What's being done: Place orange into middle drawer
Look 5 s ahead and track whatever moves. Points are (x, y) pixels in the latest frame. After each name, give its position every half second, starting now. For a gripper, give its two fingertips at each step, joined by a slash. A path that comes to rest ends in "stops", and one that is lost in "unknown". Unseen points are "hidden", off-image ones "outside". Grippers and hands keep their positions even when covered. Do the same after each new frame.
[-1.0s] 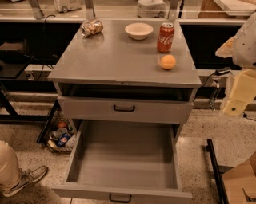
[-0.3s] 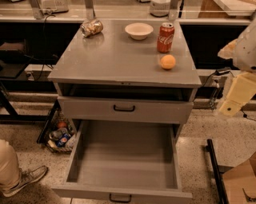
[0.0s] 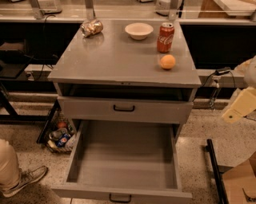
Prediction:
orange: (168, 62) (168, 62) (168, 62) (168, 62) (168, 62) (168, 62) (168, 62) (168, 62) (168, 62) (173, 60) (178, 59)
yellow-fingered robot gripper: (224, 123)/(222, 113) (219, 118)/(219, 111) (218, 117)/(219, 111) (200, 100)/(202, 94) (183, 80)/(187, 74) (171, 74)/(176, 67) (163, 70)/(168, 62) (158, 67)/(162, 59) (158, 66)/(161, 59) (164, 65)/(167, 58) (170, 64)/(174, 56)

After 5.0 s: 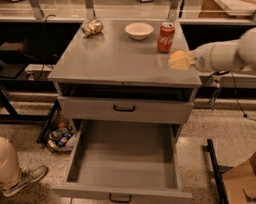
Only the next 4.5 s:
orange: (178, 59) (187, 66) (187, 83) (179, 109) (177, 115) (172, 124) (162, 141) (152, 151) (141, 151) (135, 147)
yellow-fingered robot gripper: (170, 64)/(174, 56) (178, 73)/(182, 64) (178, 90)/(182, 80) (170, 116)/(175, 106) (169, 122)/(173, 112) (164, 130)/(168, 121) (154, 147)/(158, 139) (144, 156)/(148, 149) (134, 155)/(138, 149) (128, 151)/(131, 145)

